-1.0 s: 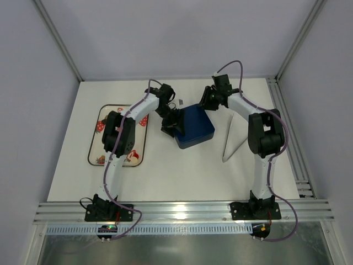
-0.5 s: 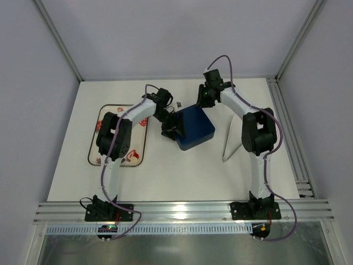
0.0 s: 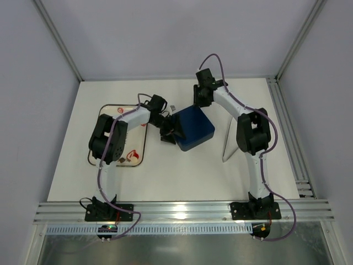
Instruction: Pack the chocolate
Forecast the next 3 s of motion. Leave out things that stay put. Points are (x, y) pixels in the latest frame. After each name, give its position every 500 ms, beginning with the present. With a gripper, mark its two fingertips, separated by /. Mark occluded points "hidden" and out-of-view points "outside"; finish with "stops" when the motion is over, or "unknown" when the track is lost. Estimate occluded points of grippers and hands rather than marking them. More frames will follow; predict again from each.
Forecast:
dark blue square tin: (193, 128) (191, 128) (189, 128) (188, 127) (185, 125) stops
robot's left gripper: (176, 144)/(185, 139) (167, 135)/(176, 130) (167, 129)/(173, 125) (167, 127)/(173, 123) (165, 115)/(169, 112) (158, 109)/(166, 106) (138, 119)/(150, 116)
robot's right gripper: (195, 109)/(200, 109) (192, 110)/(198, 110) (192, 111)/(198, 111) (193, 110)/(199, 111) (195, 113)/(203, 115) (209, 107)/(219, 111) (222, 106)/(239, 110)

